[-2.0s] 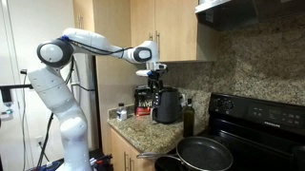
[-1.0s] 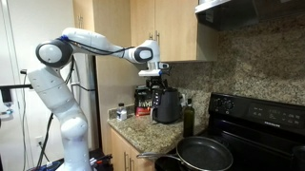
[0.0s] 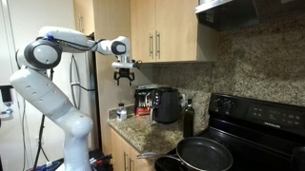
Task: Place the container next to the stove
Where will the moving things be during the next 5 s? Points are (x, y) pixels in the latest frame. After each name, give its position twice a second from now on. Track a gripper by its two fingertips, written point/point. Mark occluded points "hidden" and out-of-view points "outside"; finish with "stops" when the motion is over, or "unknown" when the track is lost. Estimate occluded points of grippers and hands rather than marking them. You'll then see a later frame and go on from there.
gripper: (130, 86)/(119, 85) (128, 86)/(116, 86) (127, 87)/(115, 85) (135, 86)/(124, 84) (135, 82)/(124, 81) (122, 94)/(113, 93) (122, 94)/(113, 94) (126, 96)/(118, 98) (127, 99)/(119, 100) (126, 103)/(119, 104) (126, 104)/(118, 105)

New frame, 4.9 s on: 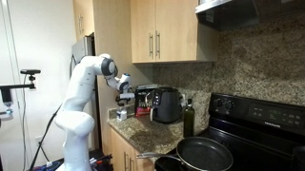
small clear container with black cap: (122, 112) (122, 112) (122, 112) (122, 112) (122, 112) (122, 112) (122, 112) (123, 111) (124, 111) (125, 111) (131, 109)
gripper: (126, 103)/(118, 104) (126, 106)/(117, 106) (125, 106)/(120, 106) (126, 106)/(120, 106) (127, 104)/(119, 105) (126, 104)/(119, 105) (126, 104)/(118, 105) (124, 105)/(118, 106) (124, 105)/(119, 106) (127, 105)/(122, 106) (135, 102)/(130, 102)

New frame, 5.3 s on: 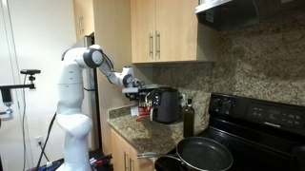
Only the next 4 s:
small clear container with black cap: (134, 108) (141, 110) (145, 113) (154, 119) (164, 119) (173, 120) (181, 120) (183, 120) (186, 119)
gripper: (136, 100)/(131, 100) (144, 103)/(139, 102) (147, 104)/(141, 103) (158, 112)/(154, 110) (170, 116)/(166, 113) (174, 117)/(171, 113) (183, 114)/(181, 111) (184, 115)/(183, 111) (189, 112)/(188, 108)

